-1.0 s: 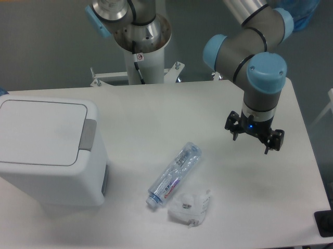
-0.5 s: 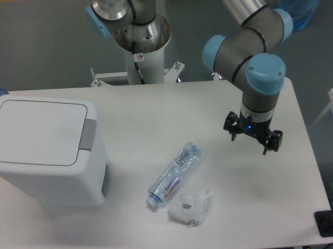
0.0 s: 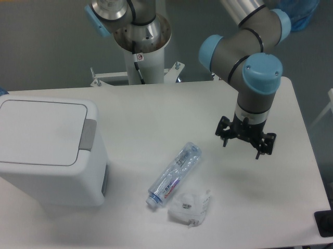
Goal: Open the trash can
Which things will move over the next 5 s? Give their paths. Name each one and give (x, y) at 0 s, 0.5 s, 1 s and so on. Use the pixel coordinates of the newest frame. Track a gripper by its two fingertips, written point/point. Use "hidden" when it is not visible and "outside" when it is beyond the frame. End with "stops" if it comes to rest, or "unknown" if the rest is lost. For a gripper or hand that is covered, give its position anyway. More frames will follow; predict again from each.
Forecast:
white trash can lid: (42, 133) (42, 133) (42, 133) (42, 133) (42, 133) (42, 133) (42, 133) (42, 133) (42, 133) (26, 120) (5, 104)
gripper: (259, 155)/(229, 143) (229, 169)/(196, 164) (193, 161)/(157, 154) (154, 141)/(115, 131) (135, 138)/(98, 124) (135, 145)/(98, 131) (132, 148)/(95, 134) (132, 151)/(95, 137) stops

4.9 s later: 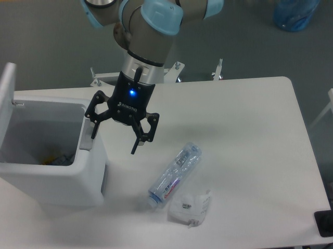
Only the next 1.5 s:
white trash can lid: (5, 104) (4, 109) (4, 114) (3, 118)
gripper: (132, 151)/(96, 138) (133, 151)/(96, 137) (159, 158)/(121, 147) (237, 162)/(198, 159)

